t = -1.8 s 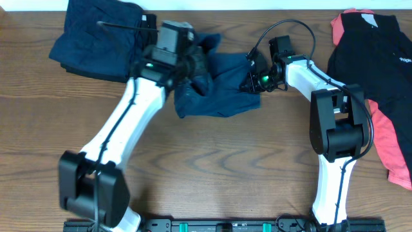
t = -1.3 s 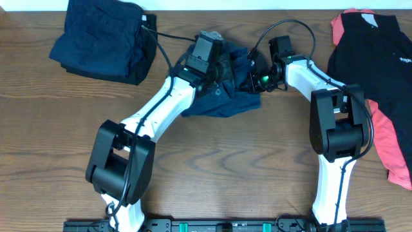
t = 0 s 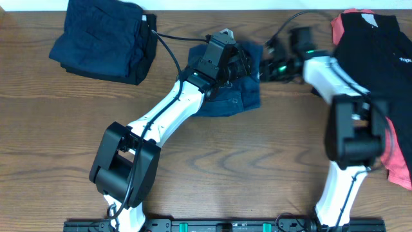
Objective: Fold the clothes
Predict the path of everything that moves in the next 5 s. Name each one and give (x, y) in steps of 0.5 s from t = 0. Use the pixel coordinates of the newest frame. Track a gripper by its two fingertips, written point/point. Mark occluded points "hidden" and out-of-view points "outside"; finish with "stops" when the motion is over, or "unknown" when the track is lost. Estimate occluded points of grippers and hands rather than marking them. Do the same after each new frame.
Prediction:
navy blue shorts: (225, 79) (226, 80) (226, 80) (224, 79) (223, 79) (223, 77) (199, 72) (182, 75) (180, 70) (151, 58) (111, 42)
robot's left gripper: (240, 63)/(251, 59) (238, 74)/(252, 73) (232, 67)/(255, 73) (241, 74)/(262, 85) (244, 76)/(265, 87) (243, 75)/(260, 88) (223, 77)/(228, 82) (213, 82)/(214, 83) (188, 51)/(189, 52) (151, 31)/(152, 32) (114, 2)/(116, 2)
robot's right gripper: (255, 72)/(263, 72) (304, 52)/(315, 54) (304, 54)/(318, 58) (303, 56)/(318, 60) (303, 56)/(318, 60) (302, 58)/(317, 62) stops

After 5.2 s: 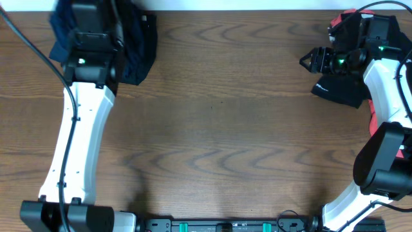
navy blue shorts: (98, 35) (92, 30) (87, 24) (97, 23) (104, 28) (108, 31) (105, 32) (104, 34) (101, 36) (99, 37) (96, 39)
robot's left gripper: outside outside outside outside outside (110, 5)/(110, 4) (97, 30)/(101, 14) (83, 12)/outside outside outside (75, 43)/(103, 38)
robot's right gripper: (300, 61)/(315, 64) (293, 66)/(309, 69) stops

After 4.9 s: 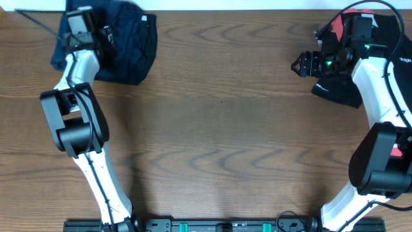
robot's left gripper: (76, 41)/(104, 36) (81, 34)/(110, 30) (100, 13)/(129, 12) (124, 29)/(150, 32) (115, 3)/(146, 8) (97, 21)/(134, 22) (95, 28)/(133, 28) stops
robot's right gripper: (292, 67)/(311, 69) (292, 66)/(311, 69) (292, 66)/(311, 68) (292, 65)/(311, 68) (292, 64)/(311, 65) (279, 45)/(309, 38) (296, 46)/(336, 31) (315, 76)/(360, 63) (309, 109)/(349, 105) (295, 128)/(329, 123) (292, 131)/(325, 127)

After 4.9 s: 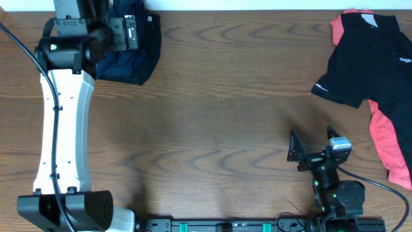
robot's left gripper: (95, 28)/(133, 28) (95, 28)/(133, 28) (95, 28)/(133, 28) (95, 30)/(133, 30) (78, 42)/(122, 43) (99, 107)/(137, 107) (106, 125)/(142, 125) (110, 129)/(145, 129) stops

